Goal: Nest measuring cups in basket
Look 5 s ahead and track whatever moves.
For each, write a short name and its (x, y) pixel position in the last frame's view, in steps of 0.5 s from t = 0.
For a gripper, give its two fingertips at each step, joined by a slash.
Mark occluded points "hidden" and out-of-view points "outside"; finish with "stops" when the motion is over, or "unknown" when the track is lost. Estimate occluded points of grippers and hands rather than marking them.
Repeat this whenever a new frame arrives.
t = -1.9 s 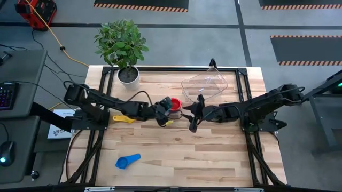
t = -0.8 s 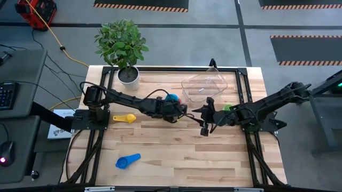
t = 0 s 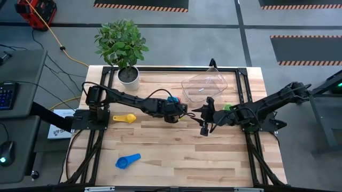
robot's left gripper: (179, 103)/(178, 103) (180, 101)/(177, 101) (171, 90)/(168, 91) (160, 93)/(160, 93) (161, 102)/(161, 102) (162, 109)/(162, 109) (163, 107)/(163, 107) (163, 109)/(163, 109) (161, 107)/(161, 107) (163, 110)/(163, 110) (165, 113)/(165, 113)
robot's right gripper: (191, 117)/(192, 111) (190, 115)/(192, 109) (190, 115)/(192, 109) (190, 115)/(192, 109) (190, 115)/(192, 109) (190, 115)/(192, 109) (188, 112)/(190, 107) (188, 120)/(189, 115) (182, 117)/(182, 117) (177, 116)/(177, 116) (173, 117)/(173, 117)

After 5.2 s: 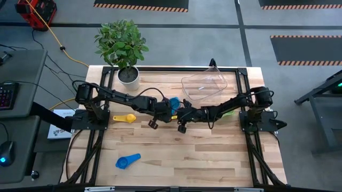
robot's left gripper: (167, 116)/(167, 116) (165, 111)/(165, 111) (160, 110)/(160, 110) (154, 109)/(154, 109) (154, 110)/(154, 110) (154, 110)/(154, 110) (154, 110)/(154, 110) (154, 110)/(154, 110) (154, 104)/(154, 105) (154, 103)/(154, 105) (153, 99)/(154, 105)
robot's right gripper: (173, 117)/(173, 117) (176, 117)/(176, 117) (181, 120)/(181, 120) (185, 118)/(185, 118) (186, 118)/(186, 118) (190, 116)/(190, 116) (194, 112)/(194, 112) (201, 111)/(201, 111) (199, 106)/(199, 106) (200, 105)/(200, 105) (200, 103)/(200, 102)

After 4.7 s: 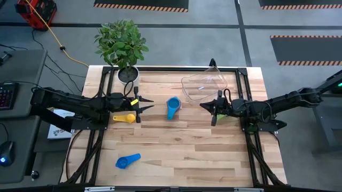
green measuring cup: (226, 111) (226, 111) (226, 111) (226, 111) hidden hidden hidden (205, 126) (187, 128) (175, 111) (173, 107)
robot's left gripper: (154, 102)/(154, 105) (153, 99)/(154, 105) (153, 98)/(154, 105) (153, 102)/(154, 109) (153, 102)/(154, 108) (153, 102)/(154, 108) (153, 102)/(153, 108) (153, 102)/(154, 108) (153, 101)/(154, 108) (152, 103)/(152, 110) (149, 103)/(148, 110)
robot's right gripper: (200, 105)/(200, 105) (200, 103)/(201, 101) (199, 105)/(201, 100) (199, 105)/(202, 99) (210, 107)/(215, 102) (228, 120)/(232, 115) (226, 119)/(230, 114) (216, 124)/(216, 123) (189, 128)/(189, 128) (178, 110)/(178, 110) (177, 109)/(177, 108)

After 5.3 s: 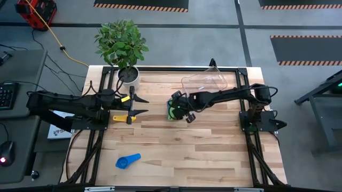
blue measuring cup: (127, 161) (127, 161) (127, 161) (127, 161) (127, 161) (127, 161) (127, 161) (127, 161) (127, 158) (127, 155) (137, 140)
robot's left gripper: (149, 103)/(148, 110) (149, 103)/(148, 110) (151, 106)/(151, 112) (162, 111)/(162, 112) (165, 113)/(165, 113) (163, 115)/(163, 115) (147, 126)/(147, 126) (125, 151)/(125, 155) (122, 157)/(123, 163) (122, 159)/(122, 164) (131, 138)/(131, 138)
robot's right gripper: (177, 109)/(177, 107) (179, 109)/(176, 104) (198, 114)/(198, 113) (190, 116)/(190, 116) (190, 115)/(190, 115) (190, 115)/(190, 115) (189, 115)/(189, 115) (188, 116)/(188, 116) stops

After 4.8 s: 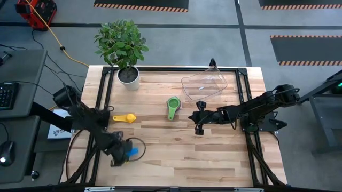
blue measuring cup: (127, 154) (152, 120) (167, 108) (171, 108) (172, 107) (175, 101) (173, 97) (168, 96) (165, 96) (162, 96) (161, 92)
robot's left gripper: (121, 151)/(121, 152) (151, 113)/(151, 113) (168, 104)/(168, 104) (167, 103)/(167, 103) (167, 102)/(167, 102) (162, 99)/(163, 105) (162, 99)/(165, 106) (164, 95)/(164, 98) (162, 90)/(162, 92) (162, 91)/(163, 93) (160, 90)/(160, 90)
robot's right gripper: (188, 118)/(188, 118) (184, 119)/(184, 119) (180, 118)/(180, 115) (176, 107)/(178, 102) (176, 104)/(176, 104) (179, 100)/(179, 100) (183, 100)/(183, 100) (176, 101)/(176, 101) (168, 107)/(168, 107) (166, 108)/(166, 108) (170, 105)/(173, 99)

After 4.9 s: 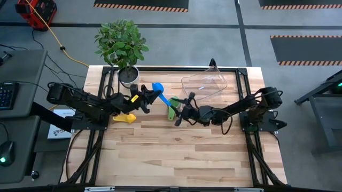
blue measuring cup: (160, 92) (163, 93) (170, 99) (172, 106) stops
robot's left gripper: (161, 90)/(161, 91) (165, 92)/(165, 92) (175, 103)/(175, 103) (176, 106)/(177, 106) (176, 107)/(177, 107) (175, 103)/(176, 106) (163, 99)/(164, 102) (149, 95)/(149, 95) (152, 94)/(152, 94) (154, 93)/(154, 93) (150, 95)/(150, 95)
robot's right gripper: (169, 104)/(171, 99) (180, 105)/(184, 97) (188, 107)/(192, 99) (189, 111)/(192, 102) (189, 111)/(192, 102) (189, 111)/(192, 102) (189, 111)/(192, 102) (189, 110)/(192, 102) (188, 109)/(192, 101) (188, 109)/(191, 100) (188, 106)/(192, 98)

